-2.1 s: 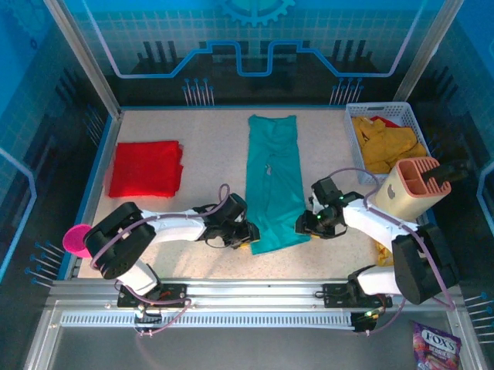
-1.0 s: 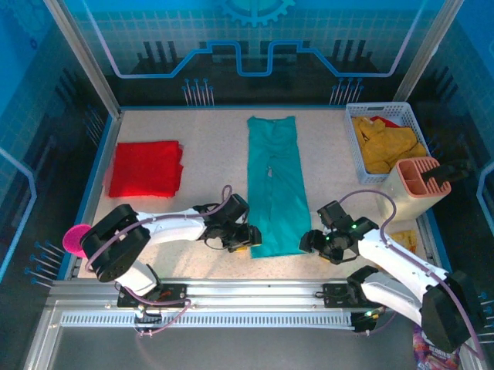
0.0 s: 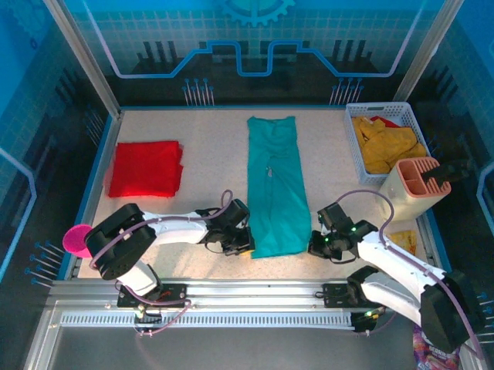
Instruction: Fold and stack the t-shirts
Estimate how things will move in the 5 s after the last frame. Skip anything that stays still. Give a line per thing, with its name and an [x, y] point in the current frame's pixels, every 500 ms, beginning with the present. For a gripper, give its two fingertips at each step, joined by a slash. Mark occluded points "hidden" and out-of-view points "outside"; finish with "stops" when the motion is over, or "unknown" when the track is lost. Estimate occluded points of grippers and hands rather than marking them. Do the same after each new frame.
teal t-shirt: [276, 190] [276, 190] [276, 190] [276, 190] [275, 195] [274, 191] [273, 184] [273, 178] [272, 174] [271, 169] [271, 167]
robot's left gripper: [251, 251]/[253, 250] [252, 251]/[262, 248] [252, 252]/[259, 250] [256, 251]/[256, 251] [256, 254]/[256, 254] [252, 259]/[253, 259] [252, 222]/[252, 222] [252, 199]/[252, 199] [251, 185]/[251, 185] [247, 182]/[247, 182] [249, 174]/[249, 174]
robot's right gripper: [311, 251]/[311, 251] [305, 249]/[322, 255] [302, 244]/[315, 248] [306, 245]/[308, 245] [307, 248]/[307, 248] [309, 252]/[309, 252] [301, 216]/[301, 216] [297, 189]/[297, 189] [292, 178]/[292, 179] [292, 172]/[292, 172] [293, 165]/[293, 165]

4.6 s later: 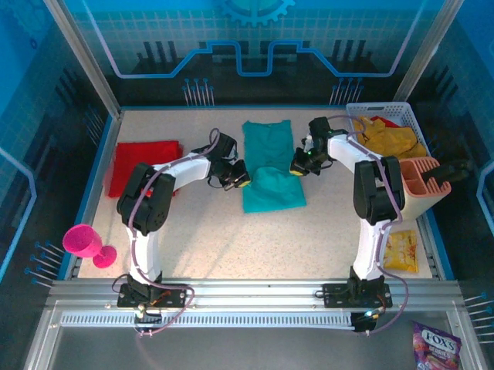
teal t-shirt: [271, 168] [271, 166] [271, 165] [271, 164] [271, 164] [271, 165] [270, 167] [270, 167] [270, 171] [270, 183] [270, 190]
robot's left gripper: [248, 182]/[248, 182] [251, 169]/[251, 169] [247, 167]/[248, 167] [242, 169]/[251, 163] [232, 174]/[242, 167] [260, 185]/[267, 180] [256, 203]/[263, 198] [257, 196]/[265, 191] [260, 201]/[267, 196] [260, 223]/[267, 219] [240, 177]/[246, 171]
robot's right gripper: [291, 172]/[292, 172] [293, 163]/[293, 163] [290, 160]/[290, 160] [285, 159]/[295, 164] [286, 162]/[303, 170] [278, 188]/[288, 194] [283, 207]/[292, 213] [282, 187]/[294, 195] [276, 193]/[284, 200] [281, 211]/[290, 218] [289, 220]/[300, 226]

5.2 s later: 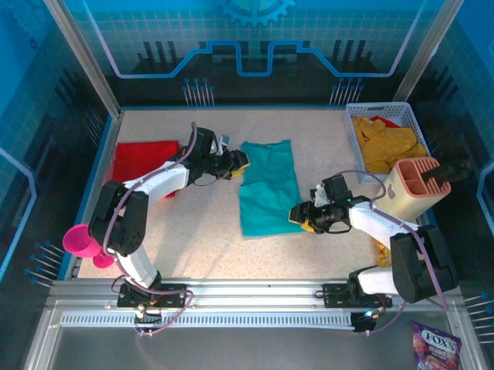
teal t-shirt: [270, 190] [270, 190] [268, 185] [268, 184] [268, 184] [268, 184] [268, 184] [268, 184] [271, 182] [271, 198] [271, 200]
robot's left gripper: [244, 169]/[250, 164] [263, 191]/[268, 185] [258, 176]/[263, 170] [232, 218]/[241, 211] [237, 228]/[245, 223] [237, 228]/[245, 224] [239, 227]/[246, 223] [240, 226]/[244, 224] [246, 218]/[246, 218] [246, 242]/[246, 242] [250, 242]/[250, 242]
robot's right gripper: [290, 219]/[301, 226] [294, 217]/[305, 224] [302, 219]/[313, 227] [299, 216]/[312, 224] [293, 219]/[306, 226] [293, 219]/[305, 226] [289, 217]/[300, 223] [289, 215]/[298, 220] [294, 218]/[294, 218] [301, 231]/[302, 231] [306, 237]/[307, 237]

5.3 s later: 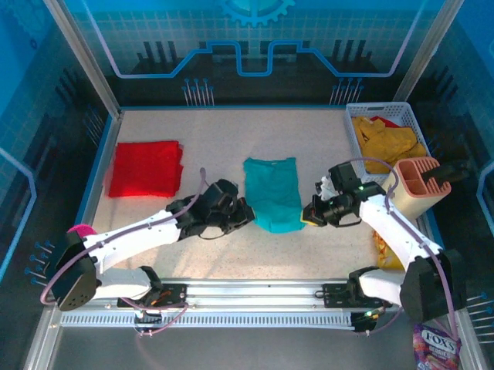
teal t-shirt: [272, 195] [272, 180] [269, 164] [272, 173] [279, 215] [276, 203] [277, 200] [277, 197] stops
robot's left gripper: [253, 217]/[253, 217] [257, 183]/[257, 182] [252, 164]/[253, 164] [257, 195]/[257, 195] [255, 247]/[255, 247] [248, 205]/[248, 205] [257, 183]/[257, 183] [253, 178]/[253, 178] [244, 181]/[253, 170] [264, 174]/[272, 165] [265, 179]/[271, 172]
robot's right gripper: [303, 220]/[303, 220] [301, 189]/[301, 190] [296, 167]/[296, 168] [302, 192]/[302, 192] [314, 236]/[315, 236] [305, 205]/[305, 206] [302, 187]/[303, 188] [297, 178]/[298, 179] [290, 163]/[304, 176] [282, 159]/[296, 174] [266, 162]/[277, 178]

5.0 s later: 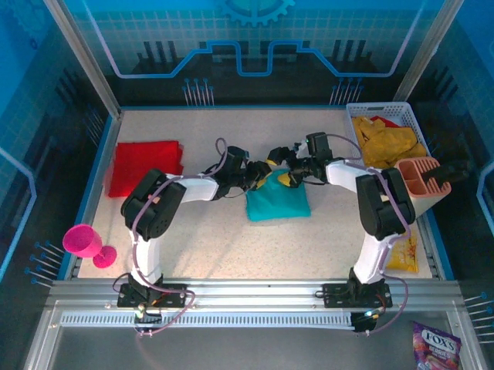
teal t-shirt: [277, 195] [282, 189] [286, 185] [286, 185] [285, 187] [284, 186] [284, 186] [293, 181] [299, 177] [299, 177] [294, 179]
robot's left gripper: [265, 179]/[271, 172] [255, 178]/[260, 171] [254, 173]/[259, 166] [282, 179]/[286, 172] [274, 195]/[279, 189] [268, 193]/[273, 187] [268, 194]/[273, 188] [266, 197]/[270, 193] [262, 197]/[269, 189] [247, 183]/[259, 175] [238, 198]/[251, 191]
robot's right gripper: [266, 161]/[277, 178] [274, 157]/[284, 174] [280, 149]/[288, 167] [281, 161]/[290, 180] [282, 176]/[290, 194] [294, 160]/[302, 179] [280, 151]/[289, 169] [298, 145]/[304, 163] [300, 143]/[306, 161] [298, 138]/[307, 154] [281, 161]/[289, 177]

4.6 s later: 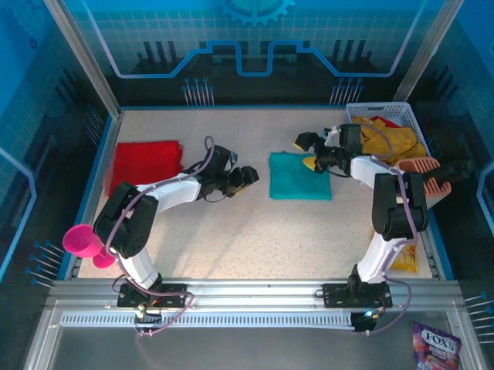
teal t-shirt: [299, 177] [292, 183] [283, 202] [283, 204] [285, 205] [286, 206] [286, 206] [286, 206] [288, 207] [253, 192] [217, 178]
robot's left gripper: [245, 187]/[257, 179] [236, 201]/[250, 194] [236, 208]/[247, 202] [241, 205]/[252, 200] [254, 212]/[265, 207] [254, 211]/[265, 206] [257, 210]/[268, 205] [265, 208]/[272, 204] [268, 208]/[269, 207] [244, 198]/[246, 198] [206, 168]/[208, 168]
robot's right gripper: [293, 144]/[303, 160] [278, 165]/[286, 180] [274, 185]/[278, 200] [274, 185]/[279, 201] [275, 186]/[280, 202] [276, 187]/[280, 202] [277, 186]/[280, 202] [277, 186]/[280, 202] [279, 179]/[287, 196] [290, 175]/[304, 189] [290, 180]/[304, 193]

